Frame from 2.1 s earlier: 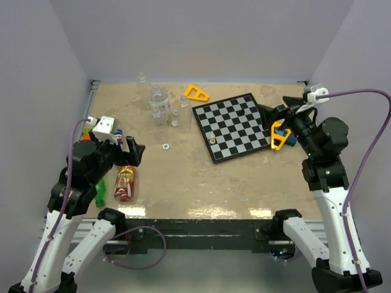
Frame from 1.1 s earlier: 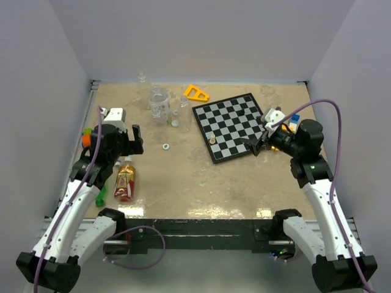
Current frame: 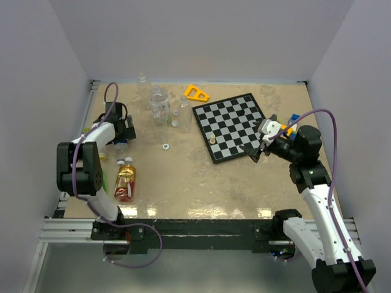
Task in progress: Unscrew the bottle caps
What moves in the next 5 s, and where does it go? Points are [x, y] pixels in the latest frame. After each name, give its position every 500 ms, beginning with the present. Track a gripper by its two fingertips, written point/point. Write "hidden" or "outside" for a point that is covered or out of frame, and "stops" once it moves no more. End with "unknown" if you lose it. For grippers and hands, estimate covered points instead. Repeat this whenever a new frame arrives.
clear Pepsi bottle with blue label: [121, 140] [121, 138] [124, 122] [178, 115] [218, 154] [227, 164] [228, 169] [222, 173] [218, 166] [217, 156] [218, 152]
white bottle cap: [120, 162] [121, 160] [123, 148] [160, 149] [188, 176] [197, 180] [199, 181] [195, 183] [191, 170] [190, 154] [191, 148]
robot's left gripper: [112, 142]/[130, 138] [119, 143]/[127, 141] [109, 115]/[117, 113] [186, 124]/[192, 129] [217, 164]/[222, 168] [228, 167]/[233, 171] [228, 167]/[234, 172] [199, 141]/[215, 154] [165, 156]/[179, 170] [172, 158]/[186, 171] [177, 156]/[190, 169]
robot's right gripper: [240, 145]/[253, 123] [240, 145]/[253, 123] [239, 150]/[250, 126] [245, 153]/[248, 126] [249, 159]/[248, 133] [240, 167]/[233, 144] [238, 162]/[235, 154] [236, 174]/[233, 165] [227, 169]/[226, 158] [226, 159]/[226, 149] [227, 158]/[228, 148]

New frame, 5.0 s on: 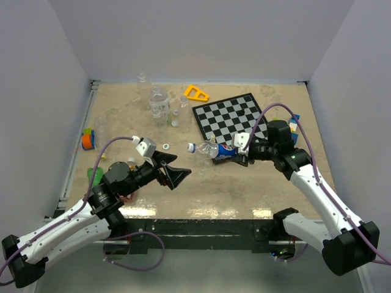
clear Pepsi bottle with blue label: [218, 151] [218, 151] [218, 152] [218, 152] [219, 152] [222, 154] [223, 155] [223, 155] [223, 158] [224, 162] [224, 164]
white bottle cap: [191, 148] [191, 148] [191, 148] [191, 148] [192, 147] [196, 148] [201, 148] [200, 149] [201, 155] [202, 161] [203, 163]
robot's left gripper: [177, 156]/[190, 169] [180, 156]/[193, 170] [182, 154]/[195, 166] [187, 146]/[197, 153] [193, 147]/[197, 150] [196, 148]/[201, 150] [202, 147]/[206, 149] [194, 146]/[204, 152] [177, 153]/[190, 170] [187, 158]/[192, 180] [199, 158]/[202, 172]
robot's right gripper: [227, 158]/[228, 148] [227, 158]/[228, 148] [227, 158]/[228, 148] [227, 158]/[228, 148] [227, 158]/[228, 148] [225, 167]/[226, 146] [219, 169]/[219, 152] [219, 163]/[219, 153] [221, 166]/[221, 156] [221, 170]/[220, 160] [222, 170]/[220, 160]

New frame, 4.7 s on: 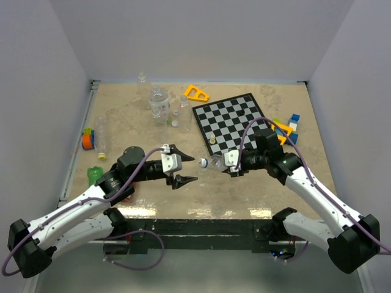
robot's left gripper: [194, 159]/[198, 177] [201, 156]/[203, 169] [204, 160]/[205, 168] [197, 162]/[201, 164] [196, 163]/[200, 161] [191, 161]/[198, 160] [172, 149]/[188, 159] [181, 145]/[188, 170] [192, 153]/[195, 174] [199, 156]/[201, 174] [203, 163]/[204, 172]

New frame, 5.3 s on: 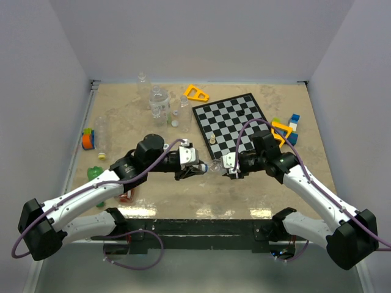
robot's left gripper: [203, 165]/[204, 171] [198, 166]/[202, 167] [197, 164]/[201, 165] [179, 155]/[194, 163] [169, 148]/[185, 166] [177, 152]/[188, 176] [181, 151]/[189, 177] [182, 152]/[189, 178] [185, 154]/[190, 180] [189, 154]/[193, 179] [198, 157]/[200, 177]

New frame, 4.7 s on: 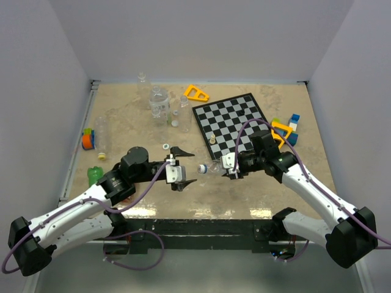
robot's left gripper: [194, 156]/[197, 179] [200, 160]/[201, 177] [202, 167]/[202, 173] [198, 166]/[201, 170] [196, 166]/[201, 167] [179, 155]/[194, 167] [173, 150]/[184, 175] [184, 151]/[189, 178] [186, 151]/[190, 178] [191, 155]/[193, 180] [199, 157]/[200, 178]

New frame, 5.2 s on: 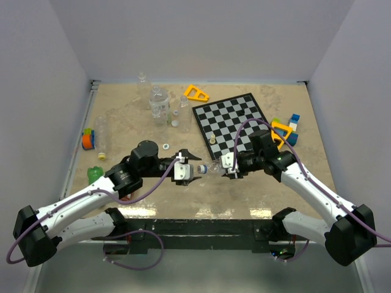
clear Pepsi bottle with blue label: [224, 167] [224, 167] [224, 167] [224, 167] [224, 167] [224, 167] [223, 167] [238, 147] [265, 121] stops
white bottle cap: [201, 169] [202, 170] [200, 167] [194, 158] [190, 155] [188, 154] [186, 158] [183, 162] hidden hidden hidden
robot's left gripper: [201, 160]/[201, 177] [202, 167]/[202, 173] [199, 163]/[202, 168] [192, 160]/[196, 160] [189, 157]/[193, 156] [186, 157]/[190, 155] [183, 158]/[188, 158] [188, 167]/[193, 169] [222, 168]/[227, 170] [231, 169]/[237, 171] [220, 165]/[231, 169]
robot's right gripper: [222, 175]/[220, 166] [222, 175]/[220, 166] [222, 175]/[220, 166] [222, 175]/[220, 166] [222, 175]/[220, 166] [222, 175]/[220, 166] [222, 175]/[220, 166] [227, 158]/[229, 150] [261, 128]/[267, 122] [261, 127]/[268, 121] [259, 129]/[265, 123]

